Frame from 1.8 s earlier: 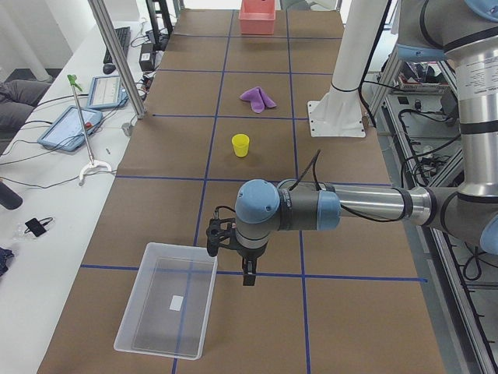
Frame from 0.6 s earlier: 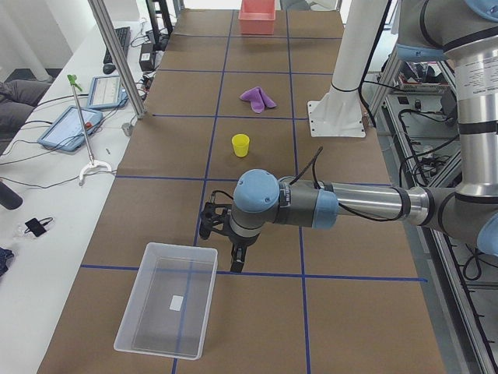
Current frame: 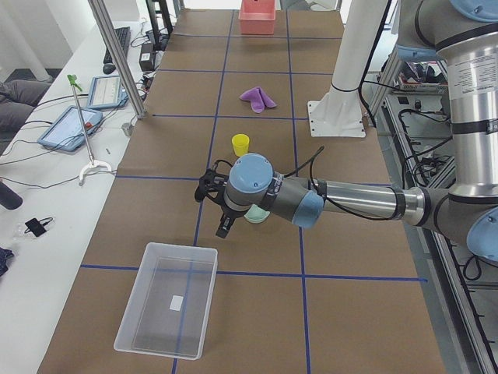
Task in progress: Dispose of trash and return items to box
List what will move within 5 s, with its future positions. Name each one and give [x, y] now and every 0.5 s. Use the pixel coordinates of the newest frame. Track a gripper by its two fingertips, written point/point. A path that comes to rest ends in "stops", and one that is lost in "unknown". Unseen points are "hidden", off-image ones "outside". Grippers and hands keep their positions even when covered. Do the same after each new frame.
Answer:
pale green bowl: [256, 210] [256, 210] [255, 210] [253, 208] [250, 207] [243, 208] [224, 222] [194, 249] [181, 266] [183, 272] [184, 274]
robot's left gripper: [221, 231]/[233, 206] [236, 230]/[242, 207] [244, 233]/[249, 213] [247, 230]/[252, 215] [247, 220]/[248, 218] [243, 213]/[244, 213] [223, 230]/[223, 229] [183, 258]/[184, 257] [164, 293]/[165, 292] [174, 291]/[174, 290] [173, 294]/[179, 285]
robot's right gripper: [256, 3]/outside [251, 15]/[250, 9] [250, 22]/[250, 16] stops

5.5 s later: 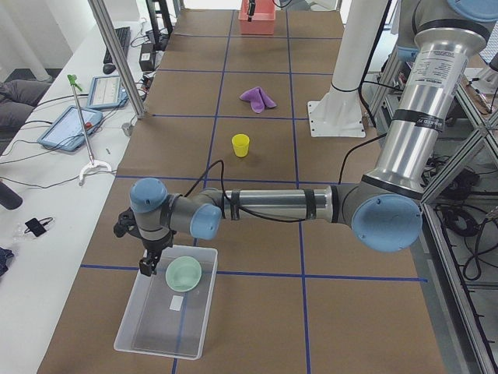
yellow cup: [240, 145] [240, 145] [240, 145] [240, 145] [240, 145] [240, 143] [235, 147] [213, 184] [191, 220] [179, 256] [171, 291]
robot's left gripper: [154, 273]/[169, 249] [182, 199]/[189, 178] [221, 157]/[222, 139] [238, 152]/[240, 137] [239, 156]/[241, 142] [240, 154]/[240, 148] [237, 147]/[237, 147] [218, 168]/[218, 167] [190, 221]/[190, 221] [157, 286]/[157, 285] [157, 322]/[158, 321]

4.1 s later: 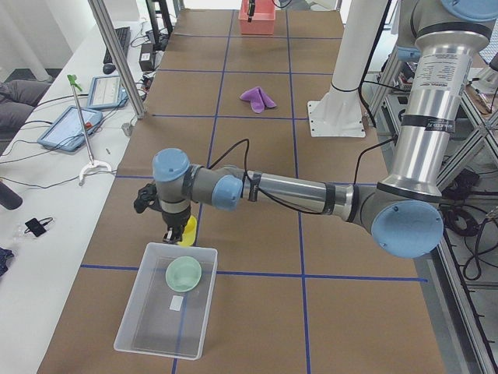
yellow cup: [185, 231] [177, 266] [168, 301] [168, 312] stops
robot's left gripper: [179, 241]/[179, 240] [155, 302]/[155, 301] [159, 321]/[160, 320] [166, 317]/[167, 316] [158, 318]/[168, 301] [148, 272]/[163, 246] [177, 222]/[185, 198] [194, 221]/[201, 197] [212, 240]/[222, 216] [216, 248]/[226, 223] [218, 250]/[227, 225]
robot's right gripper: [250, 24]/[249, 18] [250, 24]/[249, 18] [250, 24]/[249, 18] [249, 24]/[248, 18] [249, 24]/[248, 18] [249, 24]/[248, 18] [247, 25]/[247, 20] [243, 37]/[244, 32] [250, 57]/[252, 50] [252, 83]/[256, 74] [256, 93]/[259, 84]

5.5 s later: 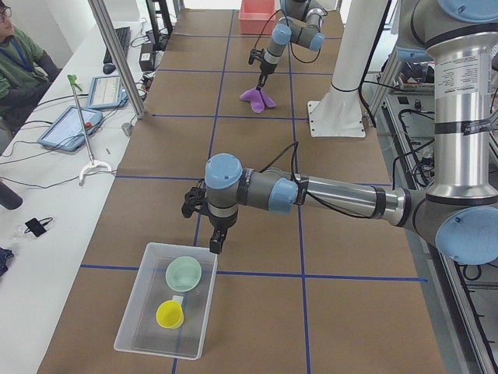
purple cloth: [258, 99] [247, 76] [236, 53] [235, 36] [244, 25] [254, 13] [256, 11] [256, 13] stops
robot's left gripper: [218, 250]/[228, 225] [220, 252]/[229, 227] [229, 260]/[238, 235] [233, 258]/[242, 232] [233, 258]/[242, 232] [233, 258]/[242, 232] [233, 259]/[242, 233] [240, 265]/[248, 239] [251, 276]/[255, 248] [247, 275]/[248, 246] [246, 274]/[247, 245]
robot's right gripper: [258, 92]/[258, 90] [249, 78]/[249, 78] [233, 49]/[233, 49] [235, 16]/[235, 16] outside outside [258, 4]/[257, 2] [253, 3]/outside [246, 5]/outside [249, 15]/[249, 8] [257, 18]/[256, 10]

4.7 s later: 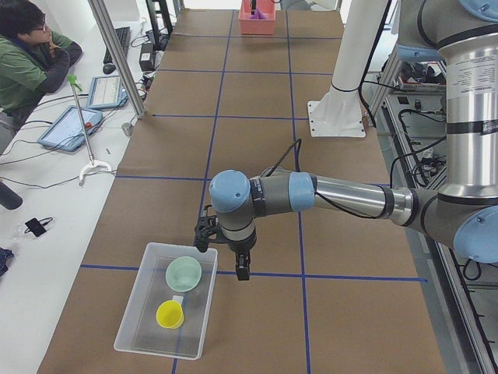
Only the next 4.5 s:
robot's left gripper: [246, 276]/[247, 246] [245, 273]/[246, 244] [245, 271]/[246, 242] [244, 261]/[247, 233] [246, 261]/[249, 233] [251, 267]/[253, 238] [247, 262]/[250, 234] [248, 262]/[251, 234] [247, 264]/[249, 235] [243, 264]/[246, 235]
robot's right gripper: [253, 17]/[252, 10] [257, 18]/[256, 11] [261, 11]/[259, 3] stops

